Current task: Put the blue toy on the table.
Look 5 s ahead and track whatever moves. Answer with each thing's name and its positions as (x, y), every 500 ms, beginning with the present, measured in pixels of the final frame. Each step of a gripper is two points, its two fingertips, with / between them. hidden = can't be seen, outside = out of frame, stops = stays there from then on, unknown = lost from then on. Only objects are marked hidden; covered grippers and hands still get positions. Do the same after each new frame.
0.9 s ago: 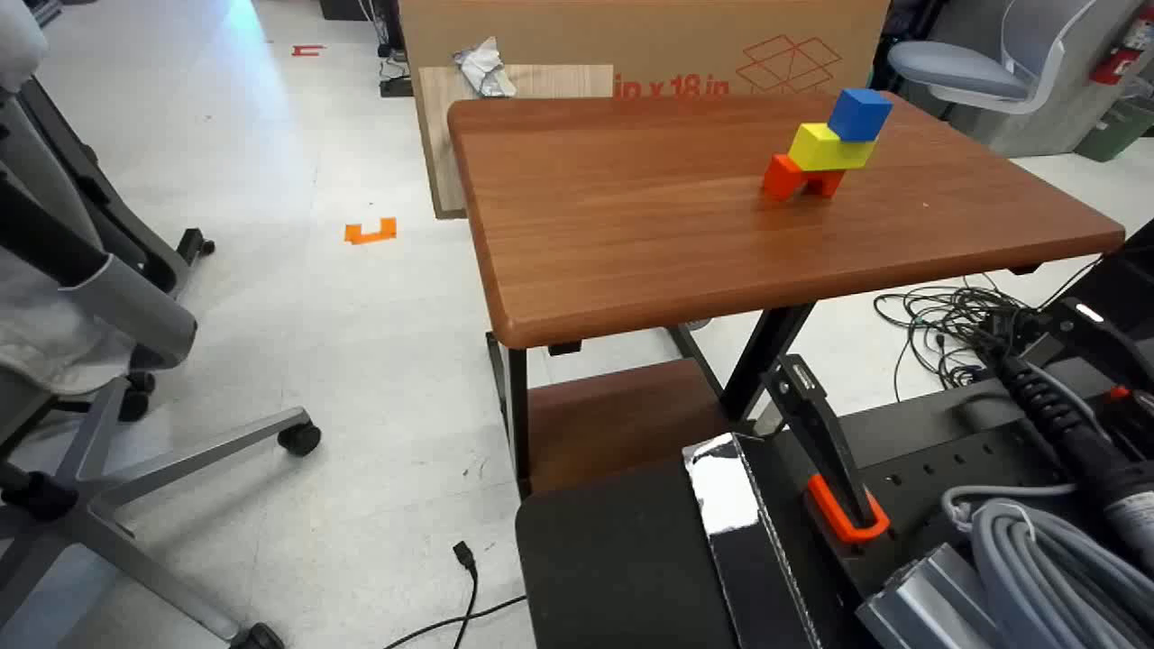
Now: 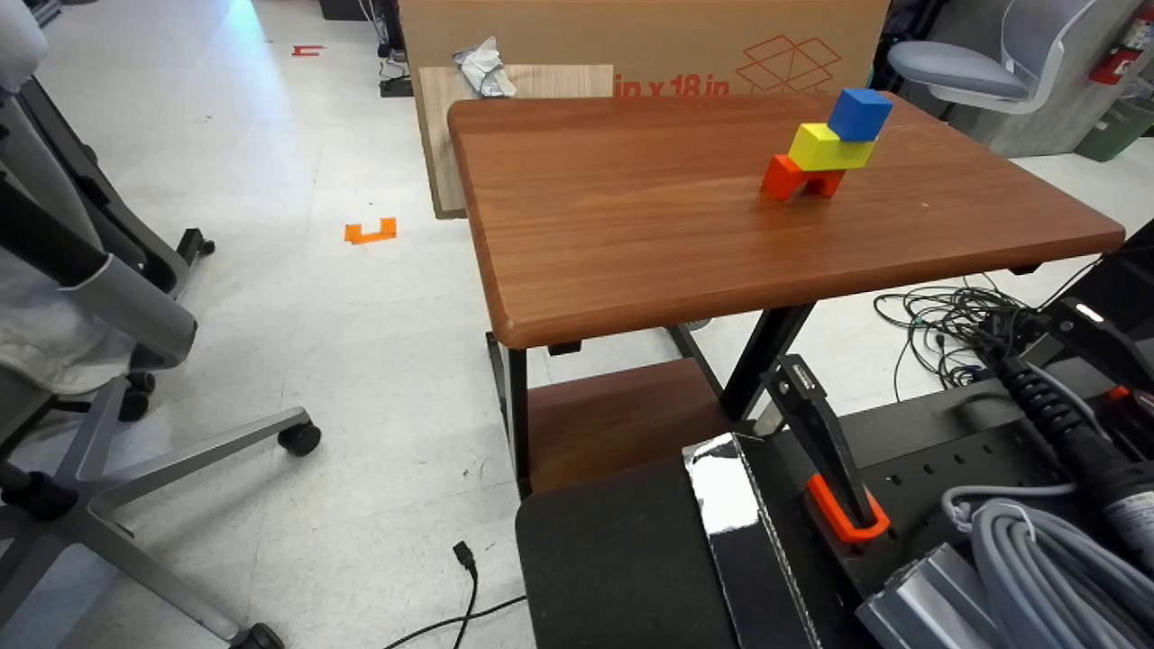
blue cube block: (860, 115) (860, 115) (860, 115) (860, 115) (860, 115) (860, 115) (861, 115) (865, 114) (870, 110) (846, 84) (757, 105)
black robot gripper: outside outside outside outside (921, 31)/(1024, 31) (886, 53)/(985, 53) (836, 87)/(925, 86) (849, 102)/(896, 94) (854, 103)/(894, 92) (828, 75)/(872, 63) (737, 96)/(782, 82)

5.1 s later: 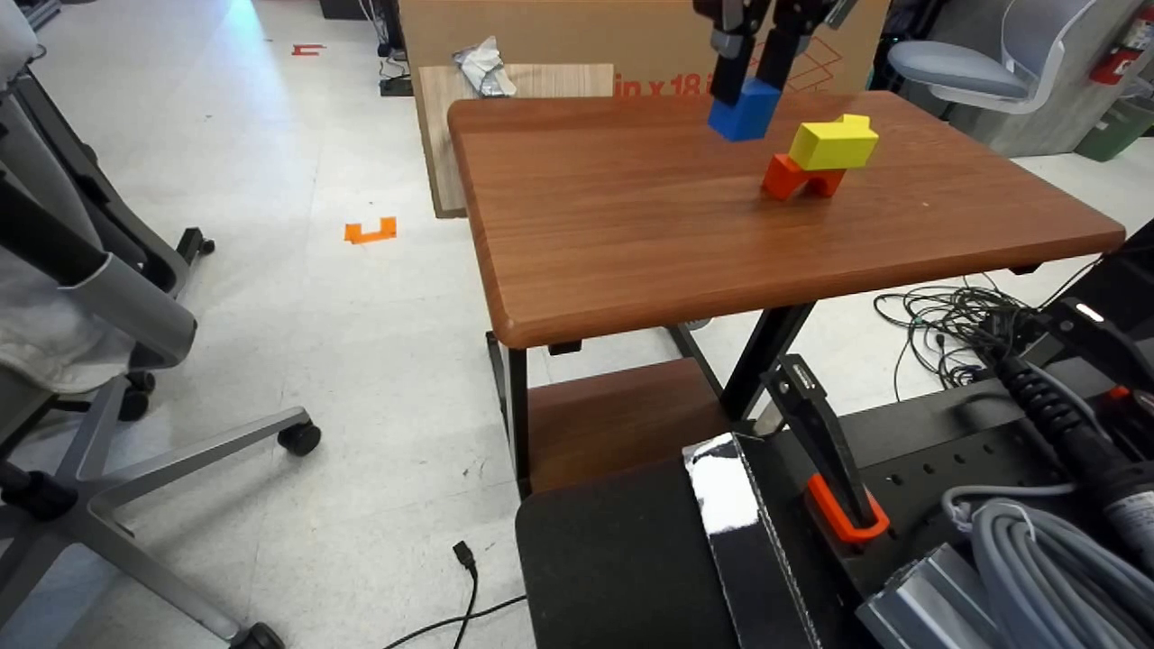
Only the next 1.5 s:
blue cube block: (743, 110) (687, 184) (666, 204) (664, 206)
black robot gripper: (723, 101)/(768, 87) (667, 179)/(709, 168) (643, 200)/(692, 187) (655, 135)/(754, 118)

